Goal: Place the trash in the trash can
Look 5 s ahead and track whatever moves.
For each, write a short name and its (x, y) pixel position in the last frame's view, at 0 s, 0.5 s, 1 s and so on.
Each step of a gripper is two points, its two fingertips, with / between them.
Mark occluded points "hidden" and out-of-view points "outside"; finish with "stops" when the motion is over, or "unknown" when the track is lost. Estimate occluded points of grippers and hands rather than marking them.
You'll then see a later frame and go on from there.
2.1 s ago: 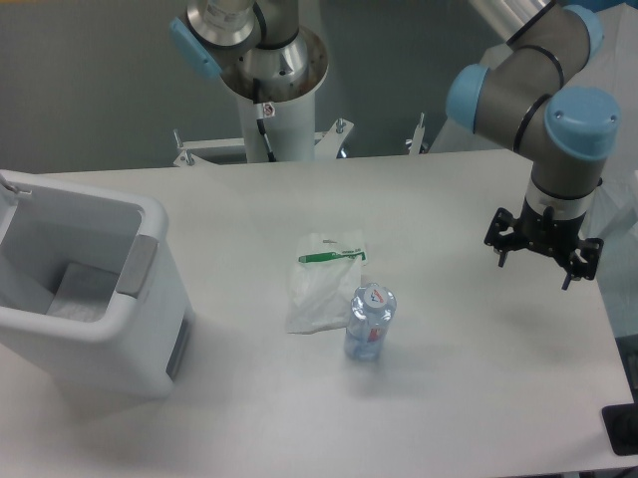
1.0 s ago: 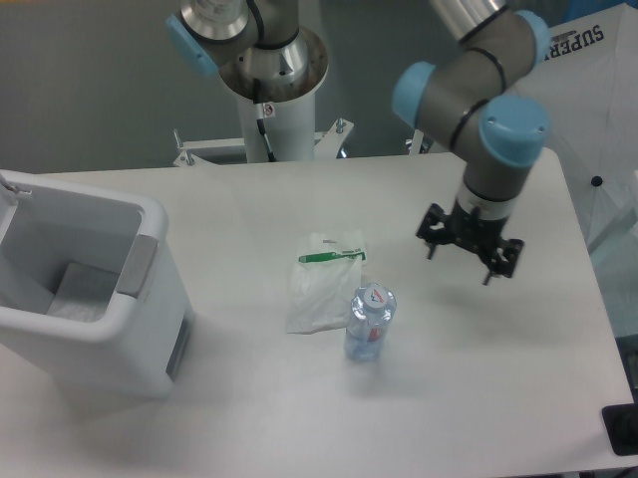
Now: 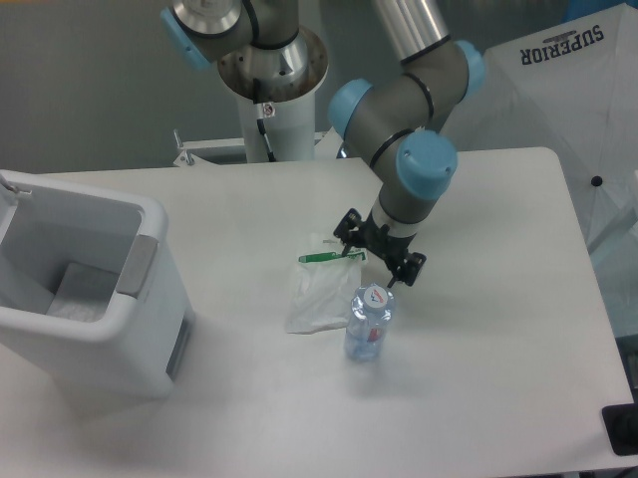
white plastic wrapper with green stripe: (325, 283) (320, 286) (315, 293) (314, 300) (327, 288) (334, 283) (325, 276) (301, 263) (240, 225) (140, 202) (69, 194)
gripper: (390, 282)/(349, 253) (364, 287)/(321, 261) (332, 276)/(332, 276) (342, 271)/(342, 271) (358, 253)/(358, 253) (372, 251)/(372, 251) (360, 238)/(360, 238) (330, 220)/(330, 220) (284, 183)/(284, 183) (200, 163)/(200, 163) (126, 154)/(126, 154)

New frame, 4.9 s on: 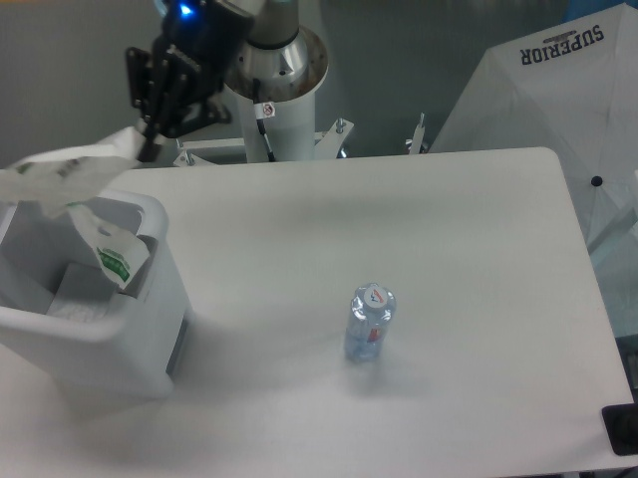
white plastic wrapper with green stripe: (79, 194) (36, 195) (57, 291) (77, 302) (84, 306) stops
gripper: (139, 157)/(139, 157) (87, 152)/(87, 152) (118, 199)/(75, 151) (195, 214)/(138, 167) (358, 234)/(291, 202) (439, 254)/(372, 229) (443, 278)/(380, 258) (407, 316)/(345, 298) (394, 310)/(350, 297) (380, 307)/(368, 303) (376, 301)/(376, 301)

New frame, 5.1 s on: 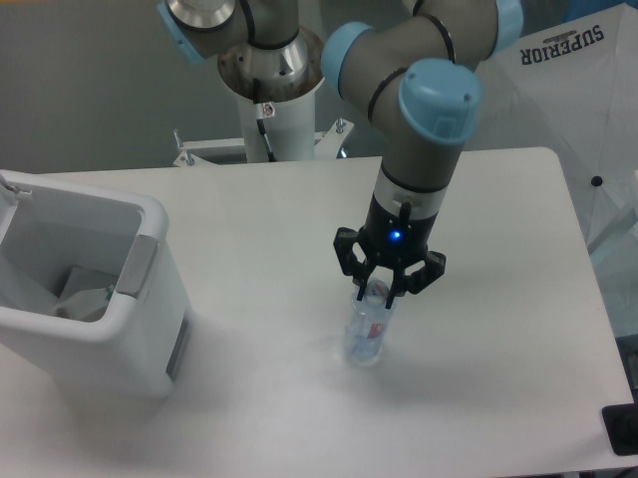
white plastic wrapper with green stripe: (84, 306) (84, 306) (84, 306) (84, 306) (84, 306) (84, 306) (84, 306) (84, 306) hidden (56, 301) (56, 301)
clear plastic bottle: (368, 324) (344, 320) (305, 300) (209, 258) (122, 221) (80, 204) (64, 200) (73, 233) (66, 294) (76, 288) (77, 287)
gripper: (376, 299)/(376, 299) (351, 282)/(351, 282) (315, 238)/(315, 238) (241, 167)/(241, 167) (129, 124)/(129, 124) (78, 95)/(78, 95) (68, 119)/(68, 119) (103, 161)/(70, 133) (132, 177)/(73, 130) (257, 232)/(189, 199) (419, 283)/(354, 258)

